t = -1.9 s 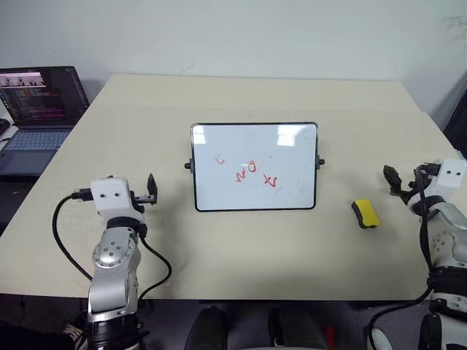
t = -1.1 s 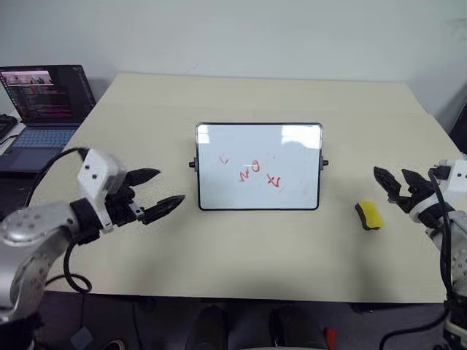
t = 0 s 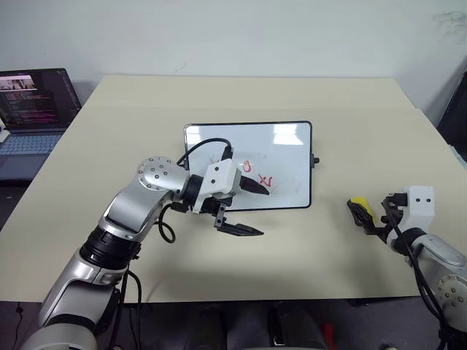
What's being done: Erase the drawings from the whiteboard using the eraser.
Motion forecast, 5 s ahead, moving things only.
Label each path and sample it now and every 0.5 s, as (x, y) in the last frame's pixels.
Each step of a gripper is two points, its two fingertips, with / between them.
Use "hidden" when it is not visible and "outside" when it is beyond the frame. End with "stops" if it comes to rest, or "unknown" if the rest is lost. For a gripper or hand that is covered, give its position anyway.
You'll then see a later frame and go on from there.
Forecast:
yellow and black eraser: (360, 211) (360, 211) (361, 211) (361, 197) (306, 173) (253, 162) hidden hidden hidden hidden hidden
left gripper: (269, 194)/(264, 233) (266, 198)/(262, 237) (263, 200)/(260, 238) (234, 188)/(245, 220) (194, 178)/(214, 202) (173, 175)/(195, 195) (177, 174)/(199, 195) (180, 174)/(202, 195) (182, 175)/(203, 196) (184, 176)/(205, 198) (186, 177)/(207, 199)
right gripper: (347, 201)/(384, 201) (346, 201)/(379, 198) (349, 201)/(373, 198) (346, 189)/(368, 187) (289, 168)/(306, 160) (233, 161)/(245, 149) (222, 160)/(231, 147) (211, 159)/(216, 146) (212, 149)/(216, 136) (214, 152)/(218, 140) (216, 155)/(220, 143)

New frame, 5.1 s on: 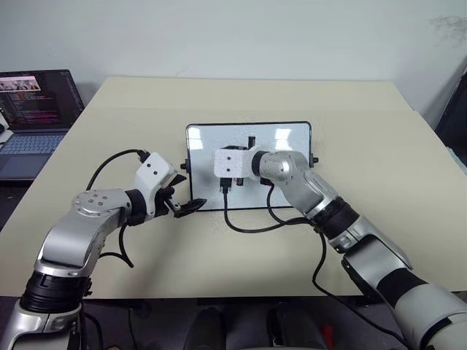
yellow and black eraser: hidden hidden (237, 155) (288, 193) (286, 194) (251, 164) (243, 180) (240, 181) (239, 176) (243, 183) (246, 181)
left gripper: (187, 178)/(207, 200) (188, 178)/(209, 201) (192, 177)/(213, 200) (197, 176)/(218, 200) (202, 180)/(221, 204) (199, 188)/(218, 212) (200, 190)/(218, 213) (201, 189)/(219, 212) (202, 189)/(220, 213) stops
right gripper: (217, 160)/(222, 147) (214, 162)/(220, 149) (223, 158)/(235, 145) (270, 192)/(284, 182) (270, 194)/(283, 183) (241, 168)/(248, 154) (237, 185)/(242, 171) (232, 186)/(236, 172) (230, 180)/(234, 166) (234, 188)/(238, 174) (238, 186)/(243, 171)

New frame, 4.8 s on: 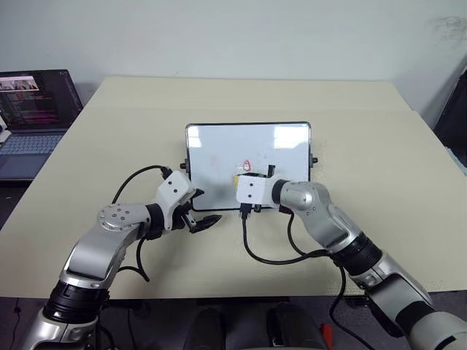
yellow and black eraser: (246, 183) (247, 178) (251, 168) (256, 175) (254, 175) (260, 168) (282, 179) (291, 199) (263, 174) (266, 170) (268, 180)
left gripper: (204, 192)/(222, 216) (206, 189)/(224, 213) (209, 186)/(227, 211) (212, 187)/(229, 211) (213, 187)/(230, 211) (214, 187)/(231, 211) (218, 188)/(234, 213) (222, 189)/(237, 215) stops
right gripper: (238, 188)/(242, 174) (239, 182)/(243, 168) (243, 172)/(247, 158) (249, 180)/(255, 166) (247, 179)/(253, 165) (249, 171)/(259, 158) (267, 181)/(280, 169) (276, 200)/(288, 188) (250, 175)/(260, 162) (255, 173)/(263, 160) (259, 185)/(265, 171)

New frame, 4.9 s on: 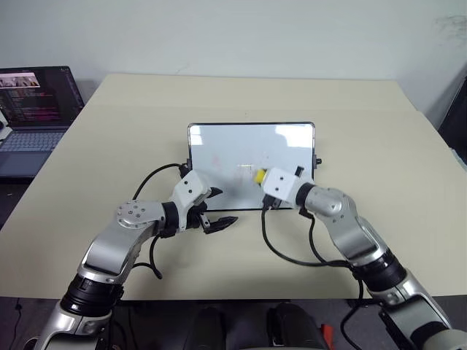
yellow and black eraser: (267, 179) (270, 187) (274, 187) (277, 175) (275, 176) (270, 187) (272, 173) (261, 177) (257, 165) (258, 157) (259, 162)
right gripper: (258, 183)/(265, 169) (262, 192)/(268, 178) (266, 192)/(271, 178) (268, 180)/(275, 166) (266, 181)/(273, 167) (262, 192)/(268, 178) (263, 177)/(270, 163) (252, 181)/(257, 167) (249, 170)/(254, 156) (249, 161)/(254, 147) (250, 166)/(255, 152)

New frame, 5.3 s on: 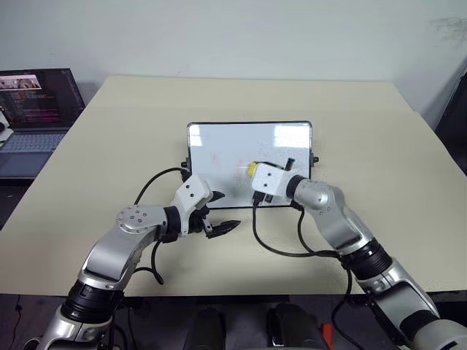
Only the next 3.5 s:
yellow and black eraser: (260, 171) (283, 189) (304, 186) (357, 198) (368, 203) (361, 209) stops
left gripper: (225, 195)/(242, 221) (228, 195)/(243, 221) (235, 188)/(250, 216) (280, 178)/(292, 212) (315, 181)/(323, 218) (284, 169)/(299, 200) (194, 162)/(225, 176) (139, 180)/(175, 185)
right gripper: (251, 176)/(255, 162) (274, 194)/(278, 179) (290, 188)/(303, 176) (342, 195)/(359, 188) (355, 195)/(377, 190) (345, 183)/(374, 179) (337, 171)/(369, 167) (338, 187)/(367, 183)

